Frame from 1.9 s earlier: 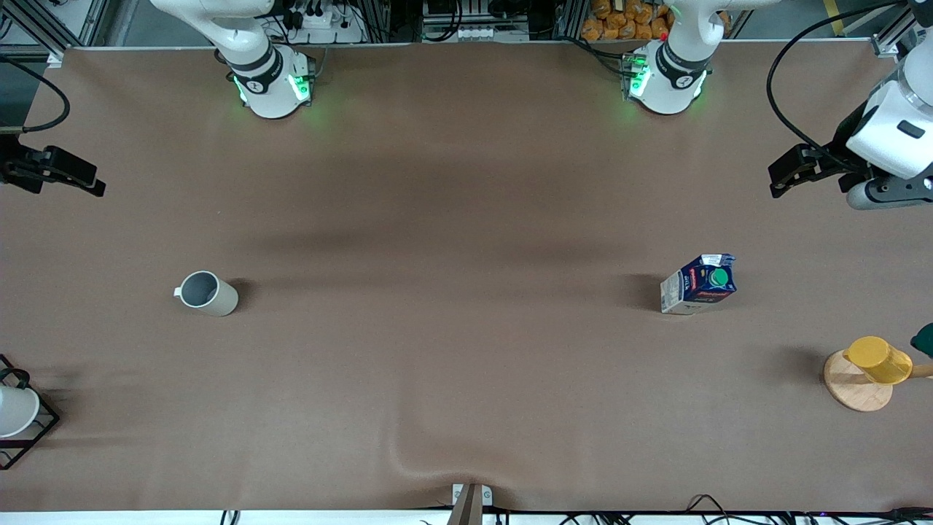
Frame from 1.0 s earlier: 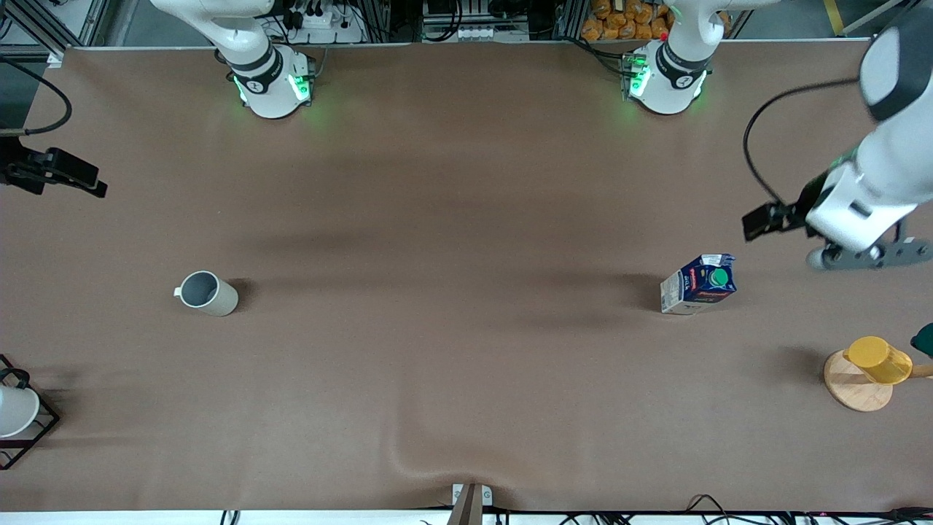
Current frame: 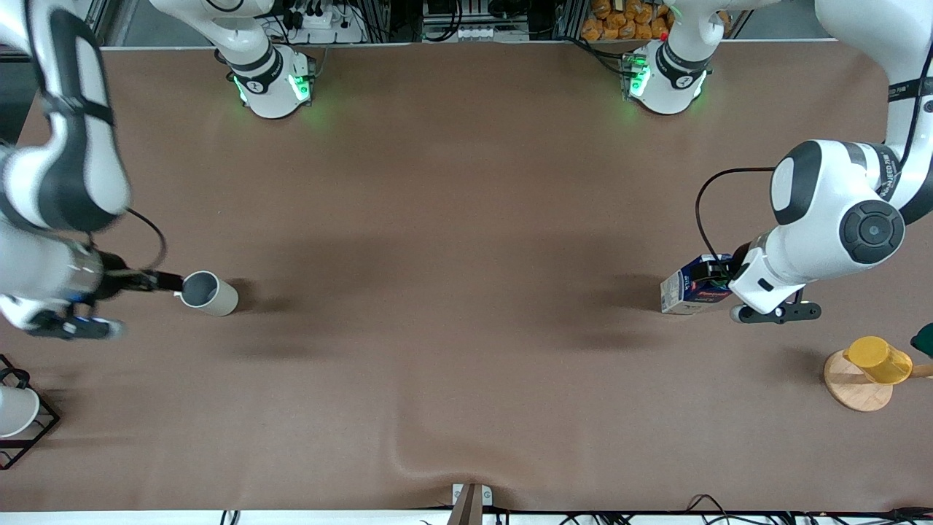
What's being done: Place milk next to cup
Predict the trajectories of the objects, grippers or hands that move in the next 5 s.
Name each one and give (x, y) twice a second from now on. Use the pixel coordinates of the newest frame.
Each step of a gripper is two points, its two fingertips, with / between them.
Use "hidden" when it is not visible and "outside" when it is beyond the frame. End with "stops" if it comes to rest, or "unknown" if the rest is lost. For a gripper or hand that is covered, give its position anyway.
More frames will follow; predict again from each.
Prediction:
grey mug: (207, 293) (207, 293) (207, 293) (207, 293) (207, 293) (207, 293) (209, 293) (210, 294) (236, 304) hidden hidden
blue and white milk carton: (697, 284) (697, 284) (697, 284) (697, 284) (697, 284) (698, 285) (697, 288) (700, 288) (701, 282) (704, 276) (707, 269)
robot's left gripper: (697, 277)/(743, 274) (694, 274)/(739, 271) (698, 274)/(743, 272) (696, 275)/(741, 272) (698, 275)/(733, 273) (702, 276)/(725, 275) (703, 279)/(722, 277) (703, 277)/(723, 276) (711, 268)/(732, 266) (710, 265)/(731, 263) (716, 255)/(738, 254)
robot's right gripper: (133, 284)/(180, 286) (178, 300)/(222, 299) (175, 298)/(218, 299) (183, 294)/(224, 294) (183, 286)/(223, 285) (188, 287)/(228, 286) (202, 290)/(237, 289) (220, 291)/(226, 291) (229, 299)/(232, 299) (321, 305)/(323, 305) (398, 293)/(400, 293)

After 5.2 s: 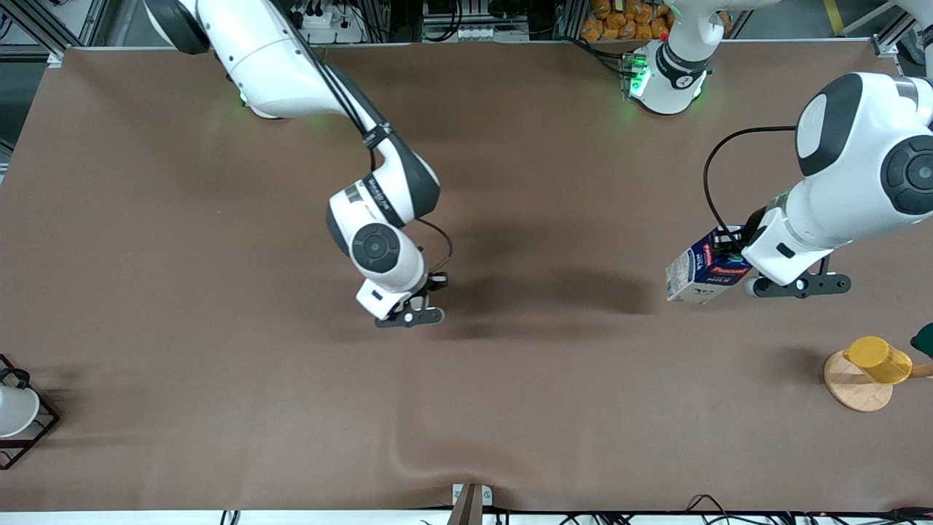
blue and white milk carton: (709, 265) (688, 252) (671, 244) (653, 238) (637, 233) (627, 230) (589, 218) (532, 212) (496, 215) (484, 221) (480, 225)
robot's left gripper: (716, 251)/(738, 250) (697, 240)/(719, 239) (674, 230)/(696, 228) (662, 227)/(683, 225) (647, 223)/(667, 220) (639, 222)/(660, 219) (595, 206)/(615, 203) (530, 196)/(550, 193) (486, 199)/(505, 196) (474, 207)/(493, 204) (472, 210)/(490, 207)
robot's right gripper: (421, 290)/(423, 289) (462, 263)/(464, 263) (490, 259)/(492, 259) (490, 269)/(492, 269) (486, 273)/(501, 272) (477, 278)/(518, 275) (395, 297)/(441, 286) (233, 311)/(283, 295) (131, 258)/(184, 247) (67, 229)/(125, 221) (55, 203)/(115, 200)

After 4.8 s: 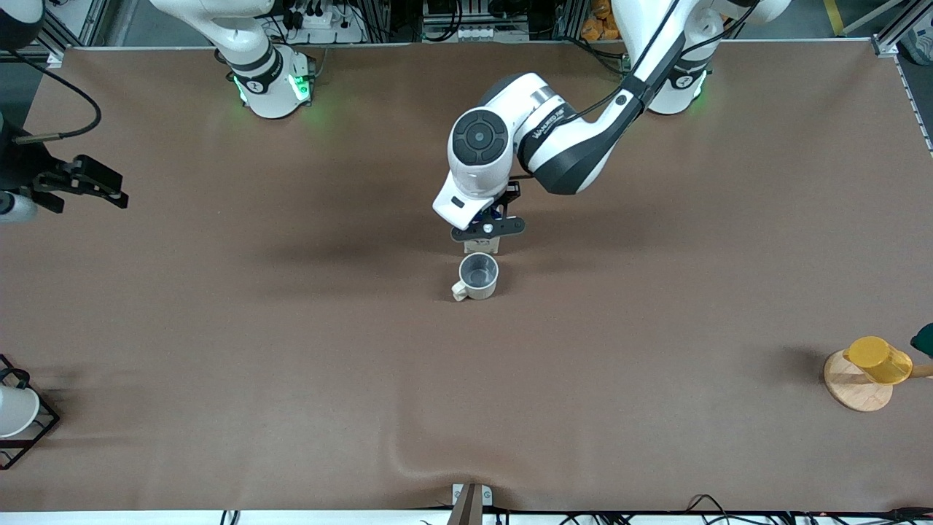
robot's left gripper: (473, 207)/(491, 204) (470, 215)/(488, 212) (462, 217)/(495, 212) (464, 218)/(510, 210) (562, 243)/(611, 226) (647, 251)/(699, 237) (705, 233)/(762, 226) (730, 207)/(790, 203) (759, 184)/(821, 184) stops
robot's right gripper: (65, 207)/(124, 203) (52, 199)/(112, 196) (41, 195)/(102, 193) (37, 191)/(97, 192) (26, 189)/(87, 191) (28, 188)/(89, 191) (30, 189)/(91, 191) stops

